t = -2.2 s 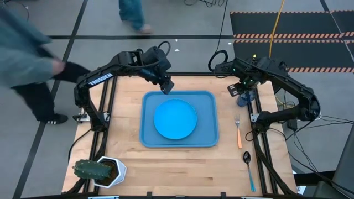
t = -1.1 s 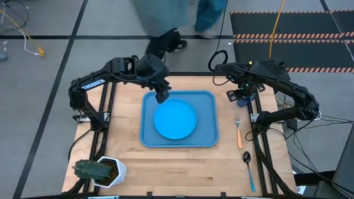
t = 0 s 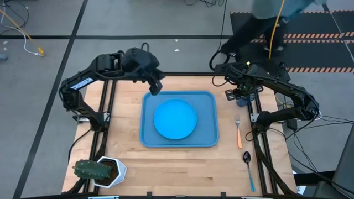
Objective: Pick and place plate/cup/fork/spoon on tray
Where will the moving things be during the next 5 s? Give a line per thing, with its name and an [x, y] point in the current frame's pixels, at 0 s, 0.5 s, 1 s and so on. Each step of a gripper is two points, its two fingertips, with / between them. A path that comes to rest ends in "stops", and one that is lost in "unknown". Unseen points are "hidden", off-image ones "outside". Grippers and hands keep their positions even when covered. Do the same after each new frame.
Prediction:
translucent blue cup: [245, 99] [245, 99] [245, 99] [244, 100] [243, 101] [242, 100] [233, 90] [215, 87] [197, 87] [185, 90] [182, 101]
robot's left gripper: [162, 72]/[165, 77] [164, 67]/[166, 71] [162, 71]/[165, 75] [163, 73]/[166, 76] [164, 75]/[166, 79] [164, 76]/[167, 80] [164, 76]/[166, 80] [163, 72]/[166, 76] [163, 72]/[165, 76] [151, 73]/[153, 77] [150, 83]/[152, 87]
robot's right gripper: [240, 97]/[245, 96] [239, 96]/[244, 95] [238, 99]/[243, 98] [236, 101]/[241, 101] [237, 100]/[239, 100] [236, 99]/[236, 99] [228, 90]/[228, 90] [211, 87]/[211, 87] [191, 88]/[191, 88] [179, 90]/[179, 90] [183, 105]/[183, 105]

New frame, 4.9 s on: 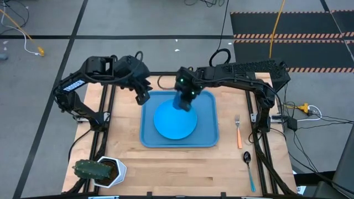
translucent blue cup: [181, 99] [186, 109] stops
robot's left gripper: [150, 84]/[152, 88] [154, 81]/[156, 84] [155, 79]/[158, 83] [158, 77]/[161, 80] [160, 79]/[163, 82] [167, 86]/[170, 90] [177, 97]/[181, 99] [179, 101]/[185, 104] [177, 101]/[183, 105] stops
robot's right gripper: [182, 102]/[182, 102] [186, 115]/[186, 115] [186, 117]/[186, 117] [183, 118]/[184, 116] [182, 114]/[183, 109] [201, 93]/[204, 89] [216, 94]/[220, 90] [222, 87]/[226, 84] [225, 83]/[230, 80] stops

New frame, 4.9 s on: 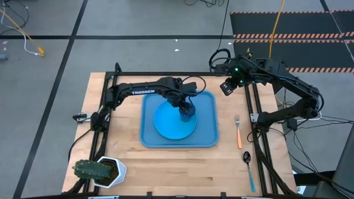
translucent blue cup: [188, 112] [188, 112] [188, 112] [188, 111] [188, 110] [188, 110] [187, 110] [186, 110] [185, 111] [183, 115] [166, 98]
robot's left gripper: [178, 104]/[184, 109] [178, 103]/[182, 106] [179, 103]/[182, 106] [179, 104]/[181, 105] [179, 105]/[179, 105] [178, 108]/[178, 108] [176, 106]/[181, 109] [178, 104]/[185, 106] [175, 110]/[180, 111] [177, 112]/[177, 113] [160, 96]/[161, 96]

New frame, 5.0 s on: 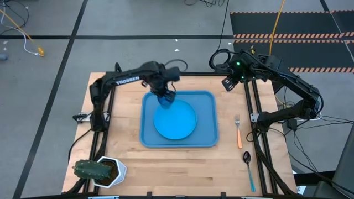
translucent blue cup: [166, 98] [155, 91] [153, 95] [153, 97] stops
robot's left gripper: [160, 96]/[161, 96] [150, 86]/[150, 86] [148, 90]/[148, 90] [149, 93]/[150, 93] [147, 92]/[151, 94] [145, 86]/[149, 88] [156, 87]/[160, 89] [168, 84]/[169, 89] [168, 88]/[169, 93] stops
robot's right gripper: [227, 79]/[232, 76] [229, 80]/[233, 77] [230, 80]/[234, 77] [230, 80]/[234, 77] [229, 80]/[234, 77] [230, 80]/[234, 78] [236, 105]/[241, 103] [232, 119]/[237, 119] [235, 125]/[240, 125] [231, 127]/[236, 127] [221, 127]/[225, 126]

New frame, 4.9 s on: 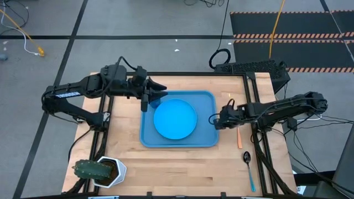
fork with orange handle: [238, 132] [238, 132] [238, 132] [238, 132] [238, 132] [235, 131] [222, 126] [208, 121] [203, 121] [201, 121] [200, 122]
robot's left gripper: [167, 88]/[168, 93] [164, 93]/[164, 99] [163, 94]/[164, 98] [163, 95]/[164, 100] [163, 96]/[164, 101] [154, 96]/[154, 101] [146, 86]/[147, 91] [148, 88]/[149, 93] [149, 89]/[149, 94] [148, 93]/[148, 98] [148, 94]/[148, 99]
robot's right gripper: [218, 126]/[222, 125] [234, 135]/[238, 132] [236, 131]/[240, 129] [236, 133]/[240, 131] [236, 132]/[237, 132] [235, 131]/[235, 131] [222, 125]/[223, 125] [207, 120]/[208, 120] [202, 120]/[202, 120] stops

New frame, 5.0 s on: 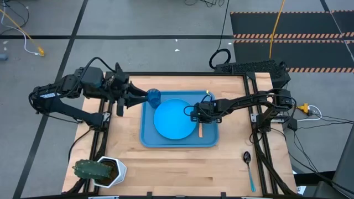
robot's left gripper: [148, 94]/[148, 99] [148, 94]/[148, 99] [148, 94]/[148, 99] [148, 94]/[148, 99] [148, 94]/[148, 99] [149, 92]/[148, 97] [148, 92]/[148, 97] [148, 93]/[148, 98] [149, 91]/[148, 98] [149, 87]/[147, 92] [151, 100]/[150, 105]
robot's right gripper: [199, 121]/[201, 121] [199, 121]/[203, 121] [200, 121]/[203, 121] [200, 123]/[203, 122] [198, 122]/[202, 122] [198, 118]/[201, 118] [218, 127]/[222, 126] [223, 135]/[226, 134] [231, 143]/[234, 141] [240, 155]/[244, 154] [244, 166]/[248, 164]

